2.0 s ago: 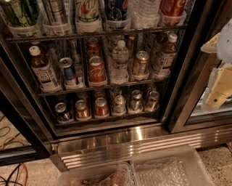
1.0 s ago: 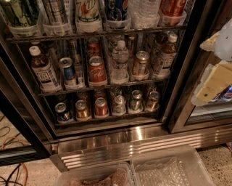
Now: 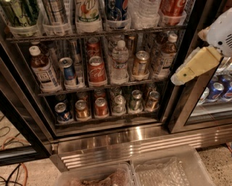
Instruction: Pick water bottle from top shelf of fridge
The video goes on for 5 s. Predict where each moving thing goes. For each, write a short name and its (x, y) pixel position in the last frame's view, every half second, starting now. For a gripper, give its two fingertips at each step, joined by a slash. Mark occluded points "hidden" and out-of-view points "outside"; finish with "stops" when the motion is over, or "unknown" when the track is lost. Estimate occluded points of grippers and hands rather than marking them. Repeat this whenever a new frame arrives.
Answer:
robot gripper with yellow fingers: (174, 80)/(199, 35) (170, 76)/(197, 33) (156, 65)/(192, 30) (142, 50)/(181, 25) (130, 34)/(170, 18) (130, 33)/(169, 17) (124, 32)/(162, 17) (129, 27)/(166, 17) (141, 17)/(179, 9) (154, 8)/(192, 2) (151, 7)/(191, 4)

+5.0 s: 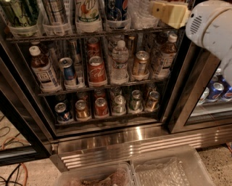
robot gripper with yellow fingers: (151, 7)/(191, 4) (136, 16)/(180, 13) (127, 23)/(173, 19) (121, 28)/(167, 22) (117, 31)/(161, 23) (118, 24)/(163, 15) (121, 15)/(162, 7) (122, 13)/(162, 5) (129, 11)/(162, 4) (135, 8)/(162, 2) (134, 10)/(162, 3)

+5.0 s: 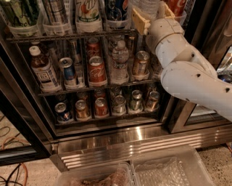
clear plastic water bottle: (149, 5) (148, 5) (148, 4) (147, 4) (148, 4) (148, 3) (148, 0) (146, 0) hidden hidden hidden
robot gripper with yellow fingers: (134, 10)/(162, 3) (130, 9)/(160, 3) (132, 7)/(159, 3) (135, 6)/(159, 2) (137, 5)/(159, 2) (137, 5)/(159, 2) (135, 3)/(158, 0) (133, 0)/(157, 0) (133, 0)/(157, 0) (134, 0)/(158, 0) (129, 10)/(154, 4)

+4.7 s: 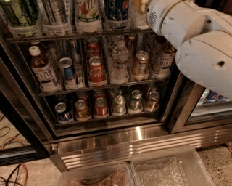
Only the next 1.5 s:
clear plastic water bottle: hidden (135, 9) (134, 19) (133, 29)
robot gripper with yellow fingers: (134, 0)/(158, 0) (127, 15)/(151, 6) (122, 32)/(148, 20) (121, 44)/(147, 31)

